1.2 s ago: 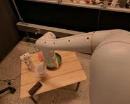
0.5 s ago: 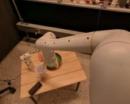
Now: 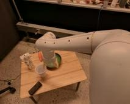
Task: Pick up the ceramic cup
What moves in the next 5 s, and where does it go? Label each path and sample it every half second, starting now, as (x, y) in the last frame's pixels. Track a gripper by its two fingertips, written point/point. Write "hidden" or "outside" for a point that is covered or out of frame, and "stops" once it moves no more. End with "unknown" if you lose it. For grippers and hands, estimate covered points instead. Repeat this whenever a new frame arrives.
robot's right gripper: (45, 68)/(58, 67) (45, 68)/(58, 67) (45, 68)/(58, 67) (45, 68)/(58, 67) (45, 68)/(57, 67) (40, 69)/(52, 66) (31, 68)/(43, 64) (28, 68)/(40, 63) (29, 70)/(40, 65) (30, 72)/(41, 67) (31, 75)/(42, 70)

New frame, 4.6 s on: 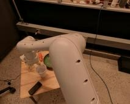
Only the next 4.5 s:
white cup: (41, 71) (41, 71) (41, 71) (41, 71) (41, 71) (41, 71) (41, 71) (41, 68) (38, 63) (37, 60)
robot's right gripper: (30, 72)/(42, 67) (31, 75)/(42, 70) (32, 79)/(42, 72) (33, 79)/(43, 72) (34, 79)/(43, 72) (33, 78)/(39, 73) (36, 75)/(37, 74) (36, 71)/(37, 70) (33, 66)/(34, 65) (33, 63)/(34, 62)

